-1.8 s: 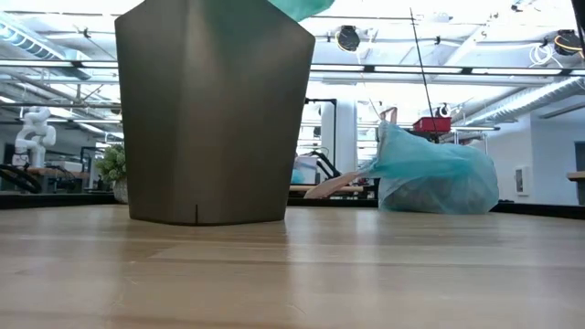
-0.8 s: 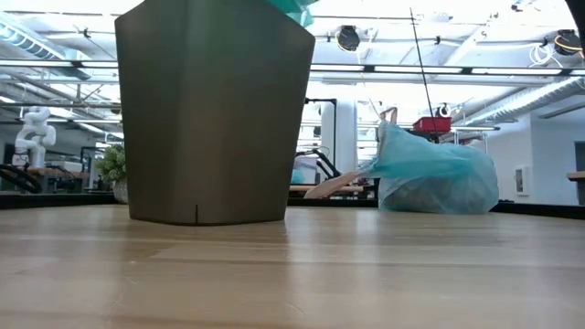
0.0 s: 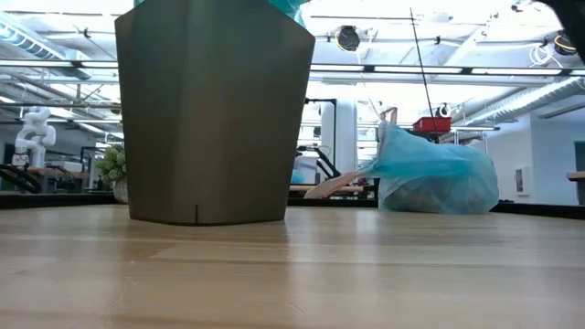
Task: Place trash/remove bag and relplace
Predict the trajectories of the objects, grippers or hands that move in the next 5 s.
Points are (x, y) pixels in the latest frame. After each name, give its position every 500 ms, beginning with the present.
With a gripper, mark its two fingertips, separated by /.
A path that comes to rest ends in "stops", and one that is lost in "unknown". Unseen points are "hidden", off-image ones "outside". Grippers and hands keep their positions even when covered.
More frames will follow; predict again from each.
empty teal bin liner: (227, 7) (215, 7) (210, 8) (202, 9) (192, 9) (184, 9) (181, 9) (181, 10) (184, 13) (187, 17) (184, 19)
robot's right gripper: outside outside outside outside outside outside outside (242, 15)/(242, 15) (234, 59)/(234, 59) (239, 34)/(239, 34) (264, 13)/(264, 13)

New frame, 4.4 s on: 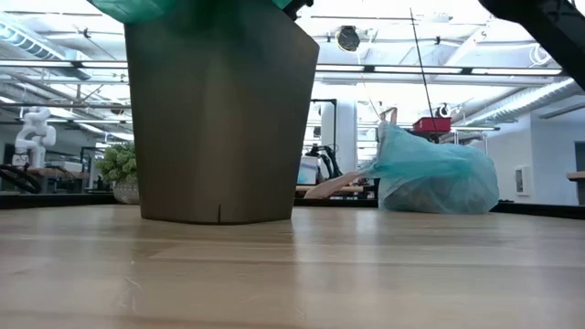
empty teal bin liner: (187, 16) (185, 18) (184, 21) (191, 24) (198, 27) (221, 34) (235, 42) (230, 46) stops
robot's right gripper: (235, 37)/(235, 37) (258, 14)/(258, 14) outside outside outside (229, 64)/(229, 64) (231, 66)/(231, 66) (233, 34)/(233, 34) outside outside outside

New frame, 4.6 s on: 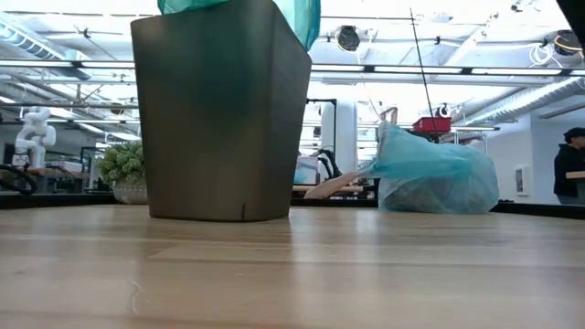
empty teal bin liner: (230, 48) (228, 51) (226, 54) (224, 57) (224, 64) (224, 71) (231, 76) (235, 82) (231, 87) stops
robot's left gripper: outside outside outside outside outside outside outside outside outside (188, 20)/(188, 20) (171, 49)/(171, 49)
robot's right gripper: outside outside (205, 57)/(205, 57) outside (311, 8)/(317, 21) (294, 39)/(301, 52) (324, 11)/(324, 11) (343, 30)/(343, 30) (332, 30)/(332, 30) (341, 20)/(341, 20) (344, 27)/(344, 27)

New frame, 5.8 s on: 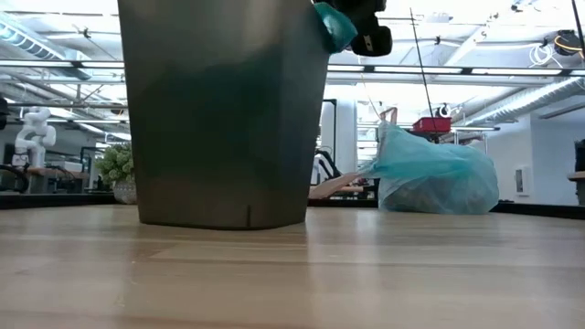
robot's left gripper: (184, 82)/(184, 82) (187, 59)/(190, 53) (182, 36)/(187, 14) (177, 18)/outside outside outside outside outside outside outside outside
robot's right gripper: (339, 47)/(339, 47) (334, 38)/(336, 46) (330, 1)/(335, 24) outside outside outside outside outside (271, 32)/(271, 32) (270, 64)/(270, 64) (268, 75)/(268, 75)

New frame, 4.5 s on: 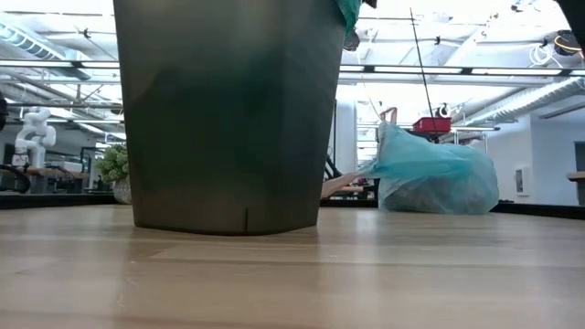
dark gray trash bin: (229, 101) (229, 101) (229, 101) (229, 101) (241, 101) (263, 101) (269, 101) (279, 94) (342, 91) (408, 101) (420, 102)
empty teal bin liner: (235, 82) (235, 84) (235, 85) (235, 86) (246, 86) (267, 86) (273, 86) (273, 80) (318, 76) (383, 83) (395, 84)
robot's left gripper: outside outside (197, 23)/(197, 23) (195, 55)/(195, 55) (207, 44)/(207, 44) (232, 43)/(232, 43) (226, 42)/(226, 42) (213, 20)/(213, 20) (214, 11)/(214, 11) (213, 13)/(213, 13) outside
robot's right gripper: (270, 64)/(270, 64) (268, 75)/(268, 75) (278, 66)/(278, 66) (304, 40)/(304, 40) outside outside outside (372, 46)/(372, 46) outside outside (387, 19)/(380, 38)

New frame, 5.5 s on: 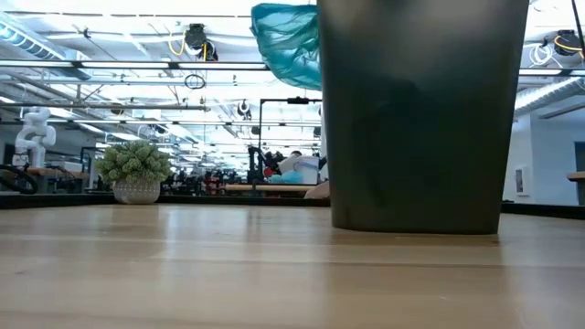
empty teal bin liner: (395, 82) (398, 79) (399, 78) (398, 75) (398, 73) (399, 71) (396, 70) (394, 69) stops
robot's right gripper: (373, 51)/(373, 52) outside outside outside outside outside outside outside outside outside outside

